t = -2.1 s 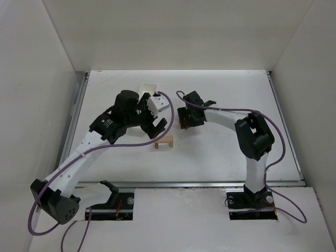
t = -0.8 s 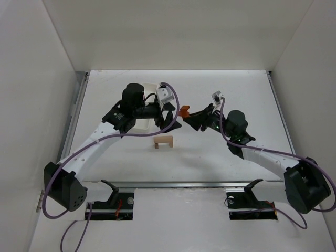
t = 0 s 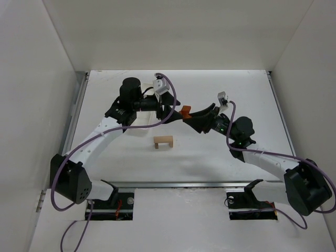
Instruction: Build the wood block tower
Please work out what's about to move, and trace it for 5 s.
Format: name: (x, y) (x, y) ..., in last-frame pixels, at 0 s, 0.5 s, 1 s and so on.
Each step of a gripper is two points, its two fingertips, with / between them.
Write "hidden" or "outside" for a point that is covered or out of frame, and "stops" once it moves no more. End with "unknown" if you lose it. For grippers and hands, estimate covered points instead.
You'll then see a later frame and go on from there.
orange arch block: (186, 111) (184, 112) (181, 111) (172, 110) hidden (160, 134) (163, 139) stops
robot's left gripper: (181, 104)/(184, 116) (183, 108)/(184, 114) (182, 110)/(183, 115) (169, 108)/(171, 114) (163, 116)/(164, 123) (167, 131)/(167, 137) (167, 134)/(168, 141) (164, 137)/(164, 143) (165, 135)/(164, 141) stops
robot's right gripper: (184, 119)/(186, 115) (181, 119)/(183, 116) (180, 120)/(182, 115) (183, 119)/(190, 111) (178, 119)/(186, 118) (199, 113)/(210, 117) (205, 114)/(217, 119) (205, 117)/(217, 121) stops

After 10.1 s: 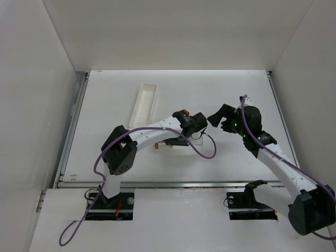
robot's left gripper: (167, 135)/(166, 141) (167, 135)/(166, 141) (167, 135)/(166, 141) (167, 134)/(166, 142) (166, 133)/(166, 143) (168, 130)/(168, 142) (174, 123)/(175, 135) (141, 114)/(147, 123) (140, 116)/(147, 124) (133, 117)/(142, 124) (133, 116)/(141, 122)
robot's right gripper: (208, 118)/(221, 122) (208, 118)/(221, 122) (208, 118)/(221, 122) (208, 117)/(221, 122) (208, 118)/(221, 122) (208, 118)/(221, 122) (205, 100)/(220, 102) (197, 105)/(211, 101) (186, 108)/(195, 98) (182, 118)/(188, 107) (184, 117)/(187, 110)

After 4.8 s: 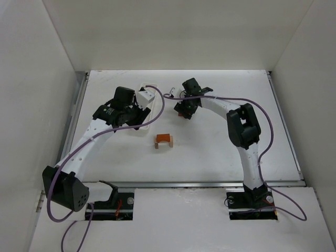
orange triangular roof block: (184, 113) (183, 113) (184, 107) (168, 122) (165, 133) stops
robot's left gripper: (133, 116)/(141, 123) (133, 115)/(141, 122) (130, 115)/(139, 122) (116, 122)/(126, 125) stops
robot's right gripper: (185, 118)/(189, 109) (183, 116)/(185, 112) (185, 110)/(187, 105) (170, 124)/(171, 119) (166, 136)/(167, 130) (164, 138)/(165, 132) stops

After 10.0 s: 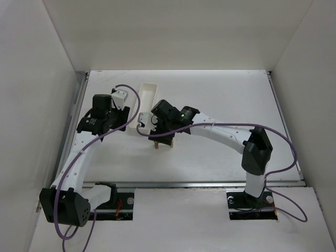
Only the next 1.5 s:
robot's left gripper: (114, 120)/(125, 123) (114, 120)/(125, 123) (110, 119)/(124, 122) (105, 118)/(120, 120)
robot's right gripper: (162, 142)/(164, 129) (160, 127)/(167, 111) (239, 83)/(256, 93) (246, 83)/(261, 97)

